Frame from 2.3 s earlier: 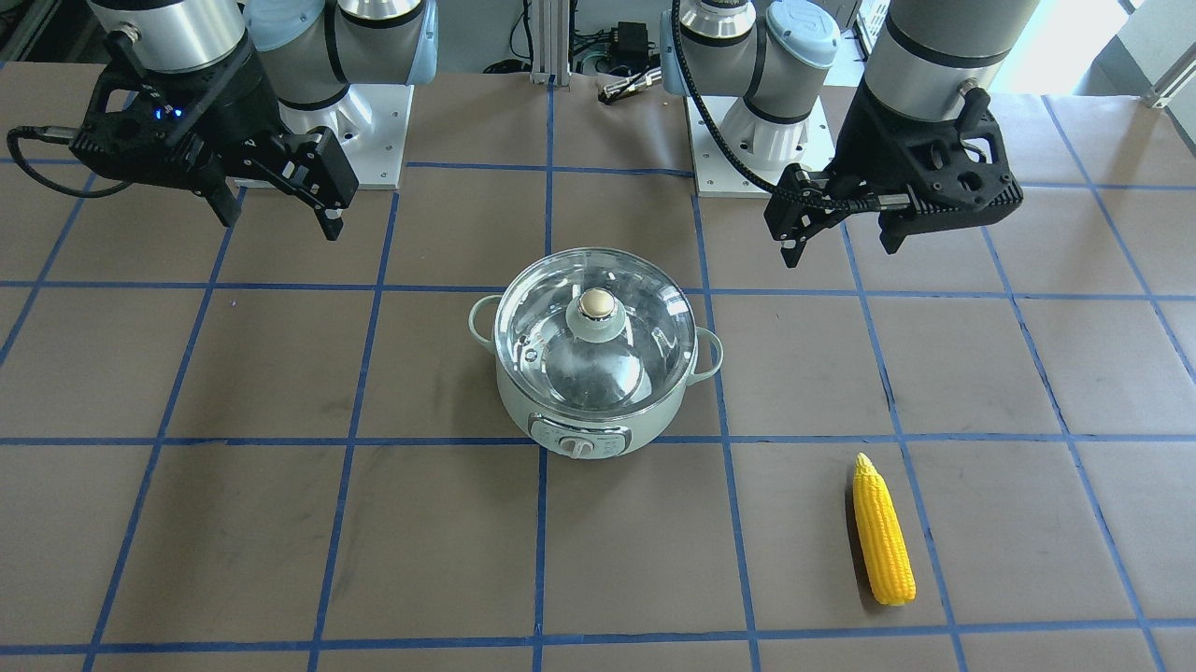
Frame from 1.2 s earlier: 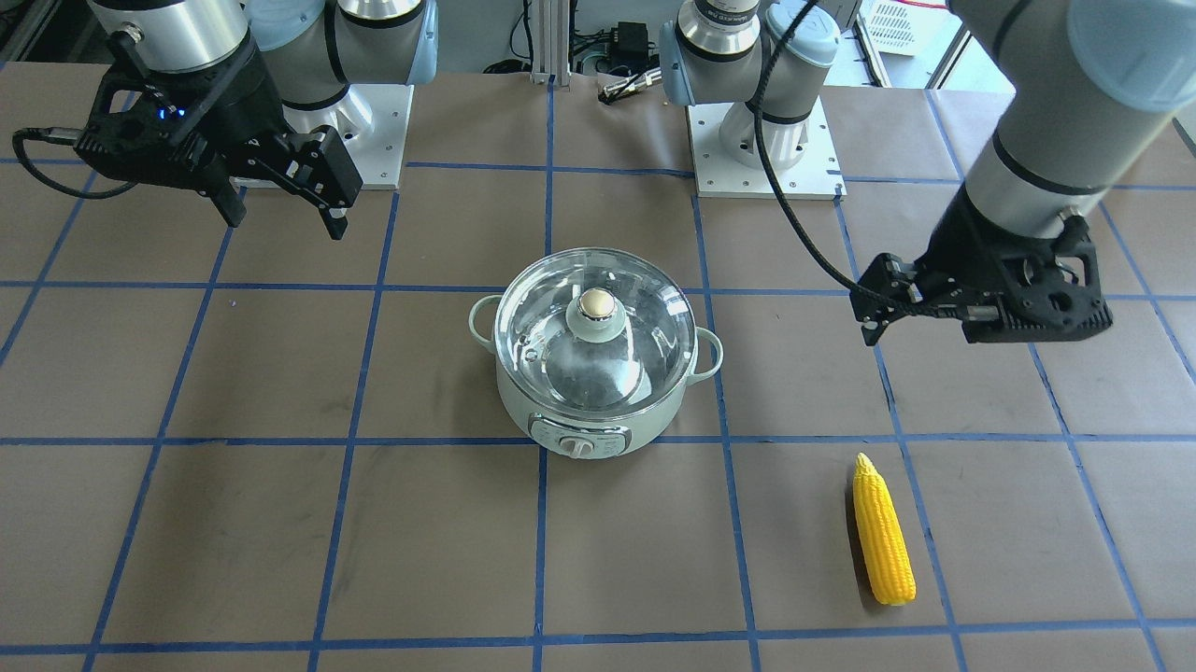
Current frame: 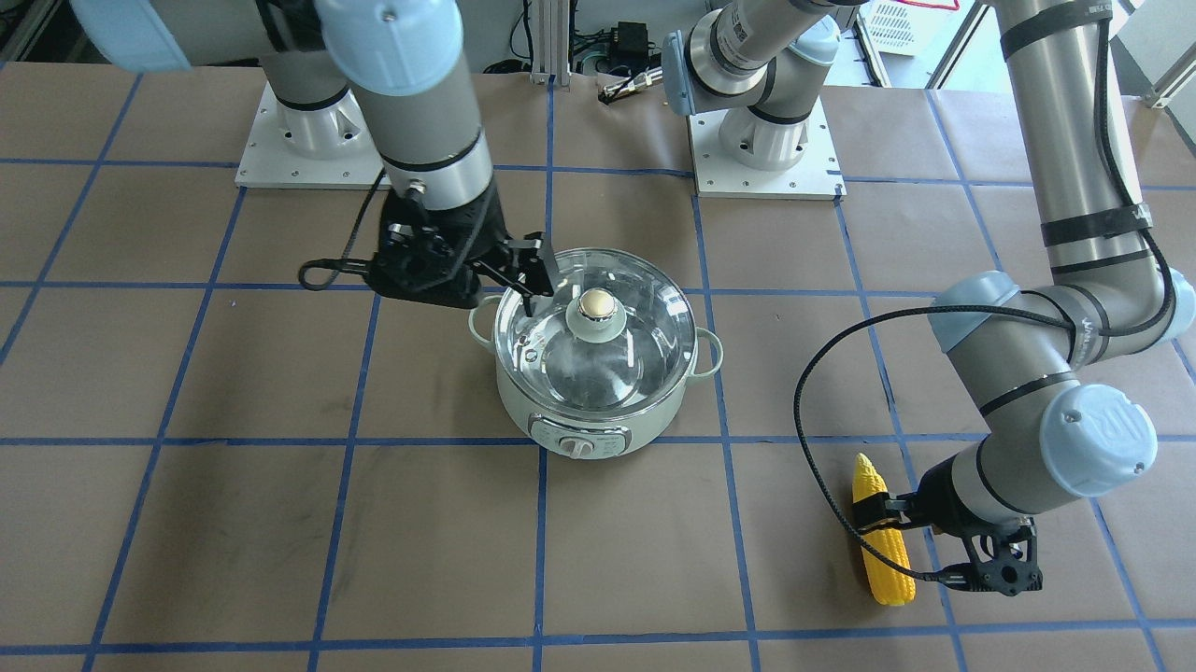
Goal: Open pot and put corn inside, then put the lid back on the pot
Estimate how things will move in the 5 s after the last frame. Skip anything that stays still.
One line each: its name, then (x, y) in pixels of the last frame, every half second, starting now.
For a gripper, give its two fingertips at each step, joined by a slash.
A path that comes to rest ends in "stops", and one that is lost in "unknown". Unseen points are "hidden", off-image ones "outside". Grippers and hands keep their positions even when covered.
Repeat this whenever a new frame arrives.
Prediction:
glass pot lid: (596, 329) (596, 329) (596, 329) (589, 326) (518, 298) (446, 269) (374, 241) (315, 220) stops
yellow corn cob: (882, 532) (885, 529) (887, 527) (887, 519) (865, 466) (842, 413) (792, 361) (656, 328) (622, 336) (610, 344) (605, 352)
robot's left gripper: (931, 525)/(863, 526) (906, 529)/(842, 530) (889, 532)/(842, 534) (886, 525)/(861, 528) (914, 480)/(905, 481) (897, 429)/(893, 430) (769, 380)/(764, 380) (639, 331)/(635, 331) (619, 329)/(615, 329) (607, 344)/(603, 344) (623, 341)/(585, 343)
robot's right gripper: (518, 310)/(435, 296) (613, 335)/(537, 320) (615, 339)/(549, 325) (618, 334)/(563, 321) (611, 332)/(574, 323) (569, 299)/(527, 290) (376, 225)/(328, 218) (327, 206)/(278, 200) stops

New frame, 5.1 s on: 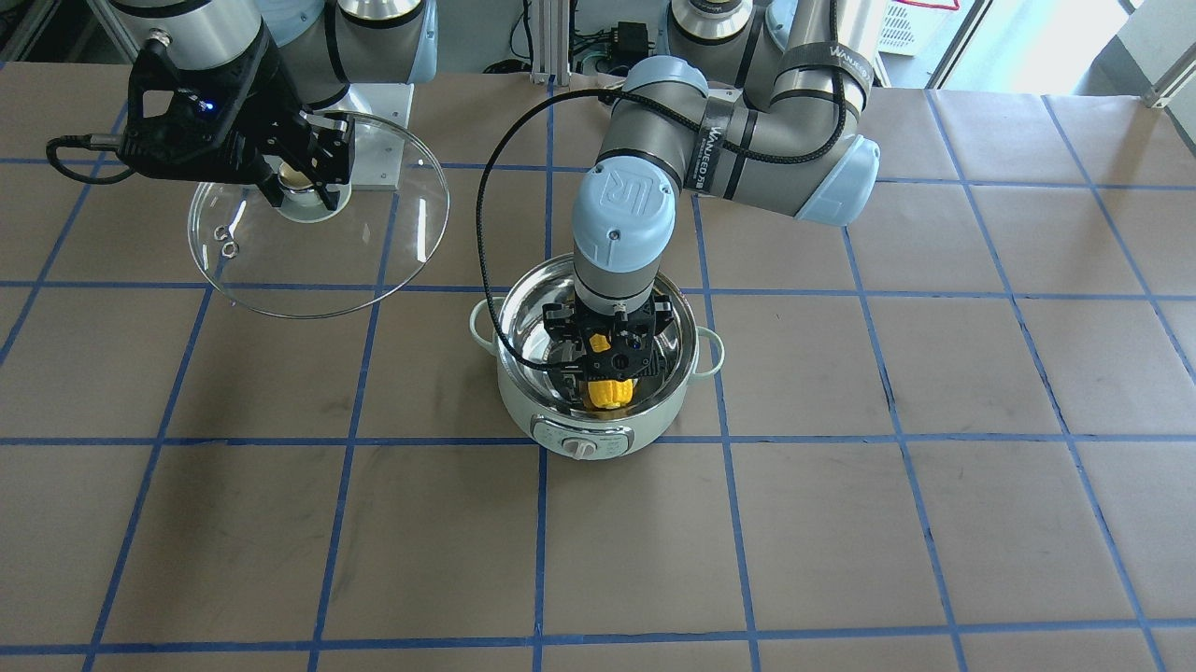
glass pot lid: (320, 217) (337, 215) (355, 214) (402, 231) (507, 283) (595, 327) stops
robot's left gripper: (626, 340)/(582, 344) (648, 332)/(575, 338) (722, 331)/(639, 328) (851, 307)/(763, 308) (894, 305)/(805, 305) stops
robot's right gripper: (331, 203)/(282, 198) (331, 203)/(282, 199) (336, 204)/(287, 200) (428, 217)/(382, 213) (568, 303)/(527, 296) (612, 328)/(573, 321) stops

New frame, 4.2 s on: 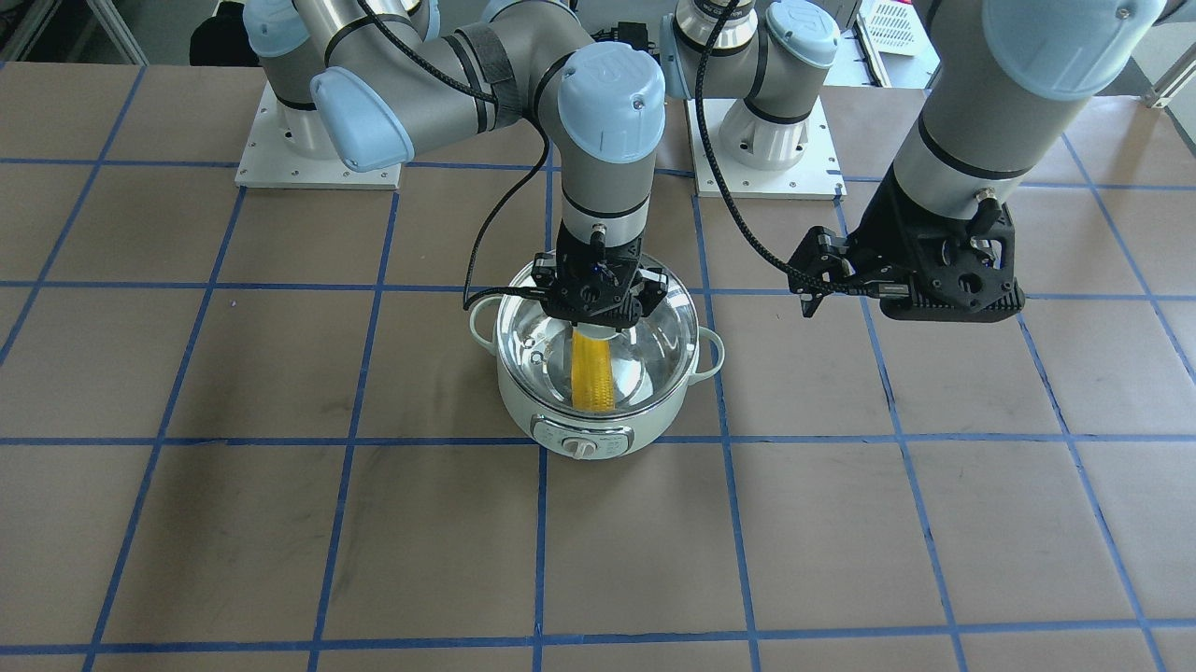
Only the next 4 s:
robot's left gripper: (900, 312)/(809, 311) (899, 311)/(808, 310) (898, 311)/(807, 309) (899, 310)/(807, 309) (901, 311)/(808, 310) (907, 291)/(813, 291) stops
robot's right gripper: (611, 331)/(573, 324) (612, 332)/(574, 325) (611, 333)/(572, 326) (615, 332)/(563, 323) (582, 303)/(511, 289) (416, 240)/(322, 226) (321, 228)/(226, 213) (320, 227)/(225, 212) unknown

